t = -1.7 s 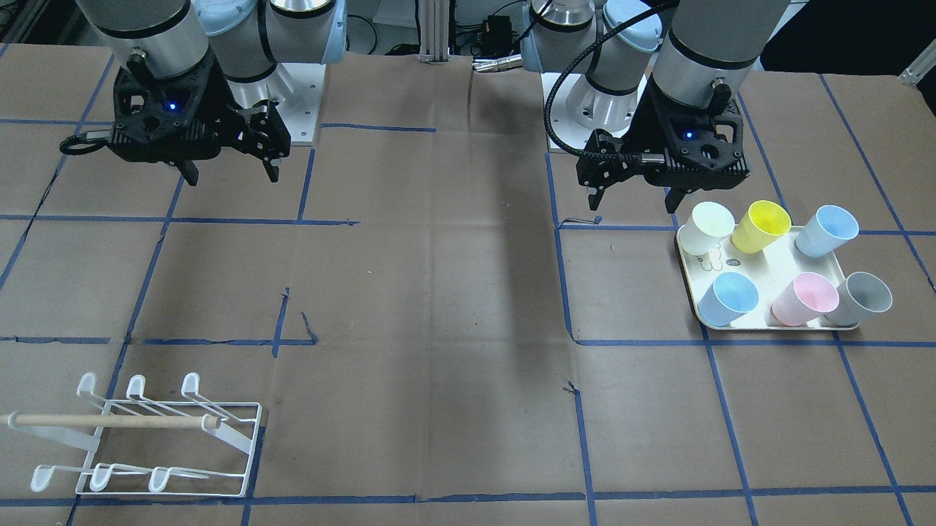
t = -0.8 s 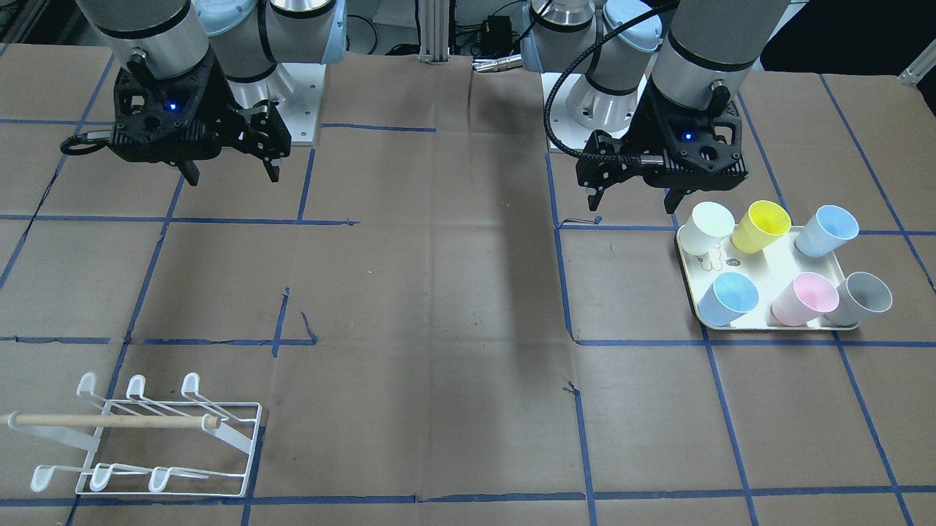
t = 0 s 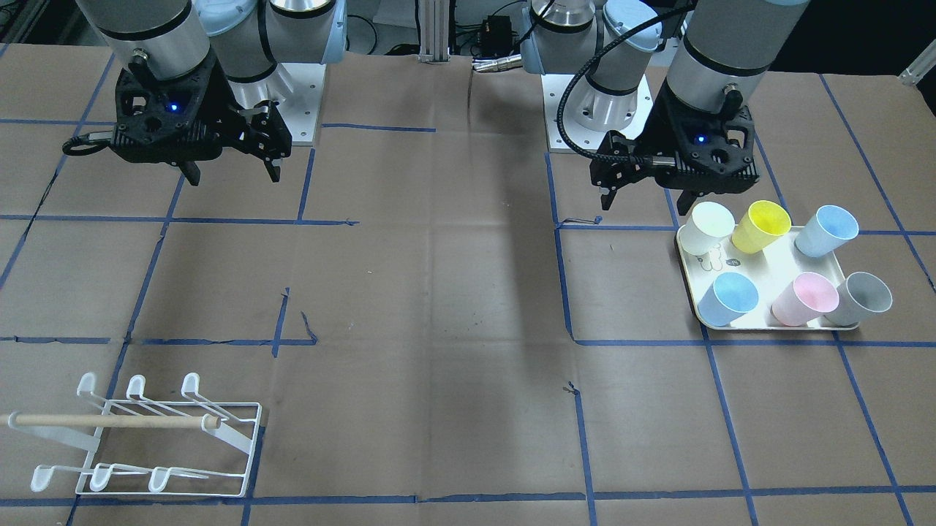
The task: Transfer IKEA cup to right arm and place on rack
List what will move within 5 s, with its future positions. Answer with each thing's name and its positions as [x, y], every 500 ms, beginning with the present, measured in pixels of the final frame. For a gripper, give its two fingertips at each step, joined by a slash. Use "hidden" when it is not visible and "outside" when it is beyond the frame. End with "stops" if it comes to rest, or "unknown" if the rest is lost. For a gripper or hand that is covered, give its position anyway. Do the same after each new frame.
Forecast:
light blue cup: [727, 298] [727, 298] [727, 298] [727, 298] [727, 298] [727, 298] [727, 298] [728, 300] [741, 293] [777, 271] [775, 272]
robot's left gripper: [678, 212]/[609, 207] [739, 223]/[676, 220] [779, 233]/[721, 232] [756, 264]/[703, 264] [731, 285]/[682, 284] [734, 284]/[686, 285] [738, 286]/[696, 288] [716, 292]/[708, 292] [725, 285]/[724, 285] [759, 251]/[758, 251] [779, 252]/[778, 252]
robot's right gripper: [275, 177]/[202, 180] [275, 177]/[202, 180] [275, 177]/[203, 180] [273, 186]/[199, 188] [292, 224]/[224, 221] [320, 249]/[277, 238] [335, 243]/[318, 246] [358, 212]/[359, 221] [362, 198]/[371, 210] [364, 189]/[373, 205] [363, 188]/[372, 205]

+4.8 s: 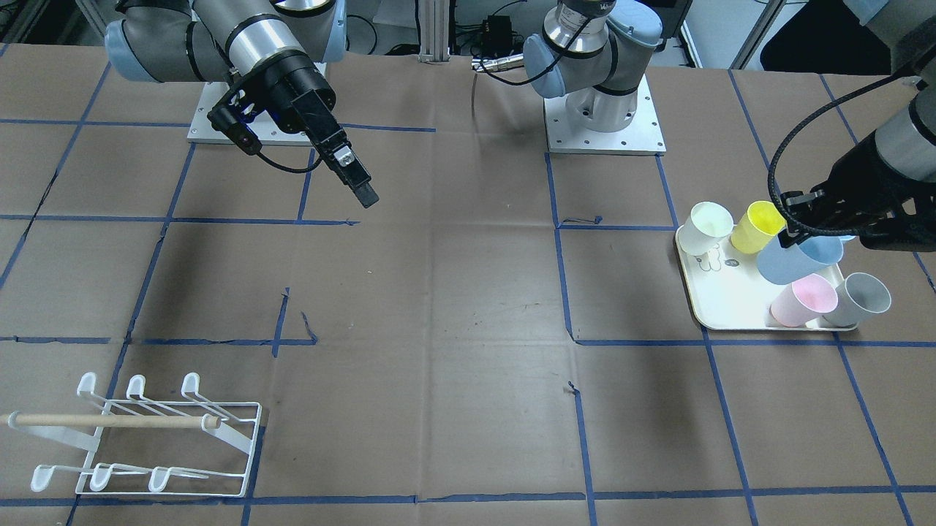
light blue cup: [799, 257] [737, 295] [676, 332] [615, 370] [549, 352] [483, 327] [420, 304] [408, 301] stops
robot's left gripper: [782, 243]/[781, 243] [766, 290]/[764, 290] [716, 338]/[715, 337] [615, 332]/[614, 331] [534, 332]/[533, 331] [464, 297]/[464, 296] [425, 271]/[425, 270] [411, 268]/[411, 267] stops
robot's right gripper: [363, 187]/[372, 204] [363, 189]/[372, 206] [363, 190]/[372, 206] [363, 190]/[372, 206] [364, 190]/[373, 207] [367, 213]/[375, 222] [372, 233]/[378, 239] [382, 247]/[386, 254] [384, 270]/[387, 274] [384, 291]/[387, 293] [398, 302]/[399, 303]

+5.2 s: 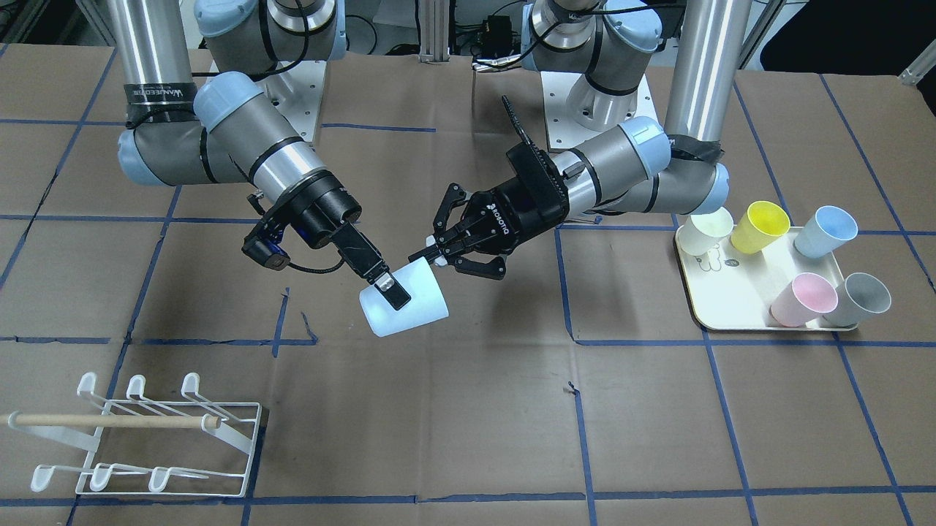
light blue cup: [404, 300] [405, 300] [405, 300] [405, 300] [385, 307] [325, 330] [263, 354] [191, 413] [125, 468] [110, 491] [128, 494]
robot's left gripper: [411, 266]/[410, 265] [411, 266]/[410, 265] [413, 272]/[407, 260] [434, 287]/[406, 235] [493, 291]/[456, 227] [549, 314]/[506, 248] [608, 387]/[550, 344] [629, 358]/[568, 346] [659, 270]/[594, 268] [679, 206]/[610, 205] [690, 198]/[626, 196]
robot's right gripper: [403, 303]/[404, 304] [408, 306]/[408, 306] [409, 306]/[409, 307] [409, 306]/[409, 307] [408, 306]/[408, 307] [361, 322]/[363, 325] [285, 348]/[268, 363] [200, 405]/[153, 423] [157, 463]/[96, 477] [141, 494]/[79, 507] [156, 498]/[98, 510]

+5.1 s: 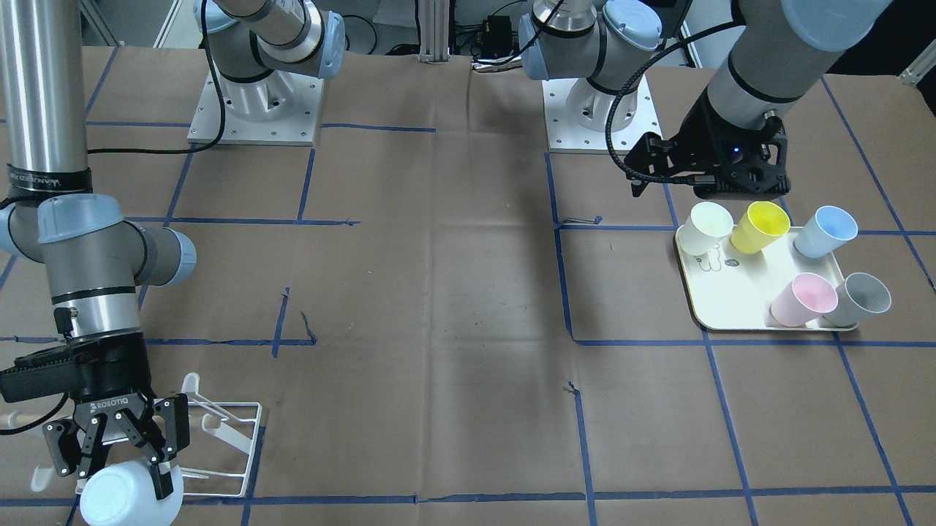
light blue cup: [132, 494] [155, 485] [178, 476] stops
white cup: [706, 228] [706, 228] [706, 228] [706, 228] [706, 228] [706, 230] [719, 232] [759, 232] [814, 238] [817, 307] [720, 343]
robot's left gripper: [699, 195]/[635, 194] [748, 190]/[693, 189] [753, 195]/[702, 194] [726, 210]/[679, 209] [713, 219]/[668, 217] [718, 216]/[677, 216] [706, 220]/[699, 220] [731, 223]/[730, 223] [795, 217]/[794, 217] [804, 272]/[802, 272] [729, 319]/[727, 318]
robot's right gripper: [159, 497]/[102, 509] [176, 487]/[106, 501] [173, 485]/[98, 500] [135, 467]/[44, 487] [142, 383]/[61, 406] [264, 311]/[210, 342] [313, 286]/[287, 316] [316, 289]/[298, 317] [310, 292]/[293, 319] [311, 297]/[293, 322] [310, 307]/[294, 329]

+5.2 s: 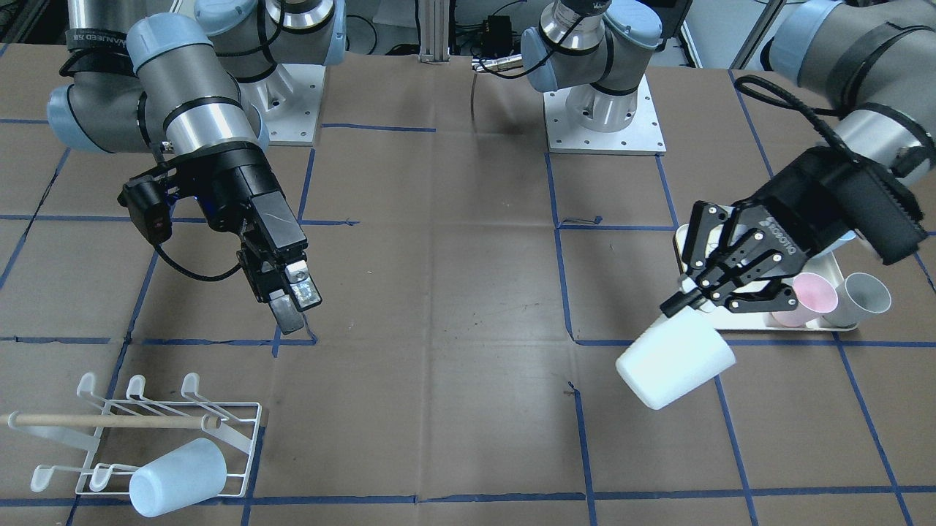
white cup: [674, 359] [559, 319] [484, 296] [442, 286] [428, 278] [420, 276] [412, 275] stops
robot's left gripper: [672, 318]/[670, 317] [547, 287]/[546, 285] [490, 258]/[489, 257] [448, 258]/[447, 257] [431, 248]/[430, 247] [420, 248]/[419, 246] stops
robot's right gripper: [310, 307]/[295, 329] [302, 301]/[307, 319] [302, 298]/[315, 314] [310, 301]/[323, 318] [311, 303]/[324, 317] [329, 302]/[338, 307] [350, 304]/[355, 304] [359, 303]/[361, 302] [383, 293]/[381, 295] [401, 286]/[396, 289] [403, 284]/[397, 289]

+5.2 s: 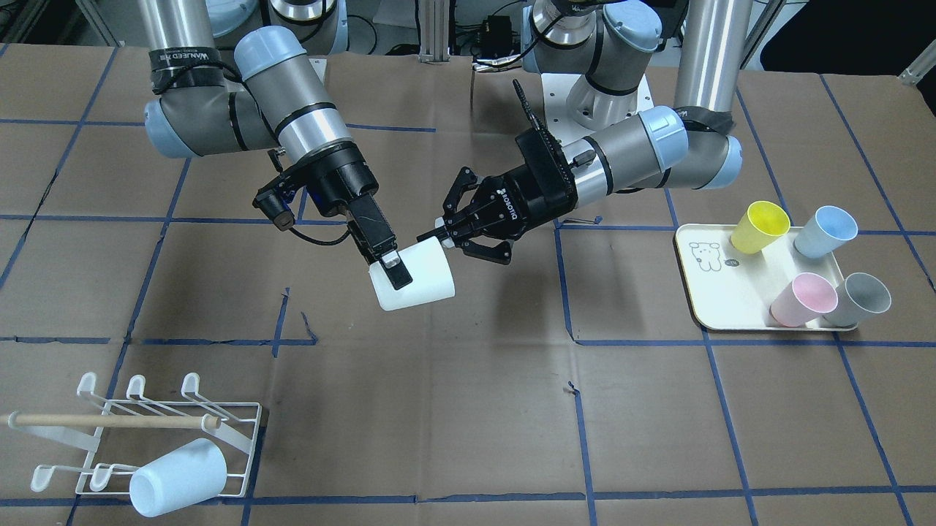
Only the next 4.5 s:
white cup: [412, 275] [412, 274] [412, 273] [412, 273] [412, 272] [397, 279] [377, 289] [330, 307] [187, 356] [44, 406]
robot's left gripper: [419, 247]/[418, 245] [419, 247]/[418, 245] [419, 246]/[418, 245] [419, 246]/[418, 245] [423, 255]/[415, 238] [433, 264]/[414, 223] [517, 286]/[479, 220] [571, 312]/[526, 246] [634, 389]/[570, 326] [657, 422]/[580, 392]
robot's right gripper: [403, 286]/[397, 289] [404, 294]/[398, 296] [406, 298]/[400, 300] [408, 302]/[403, 303] [408, 302]/[403, 303] [408, 302]/[403, 303] [404, 304]/[399, 306] [343, 329]/[333, 336] [224, 365]/[186, 378] [35, 433]/outside

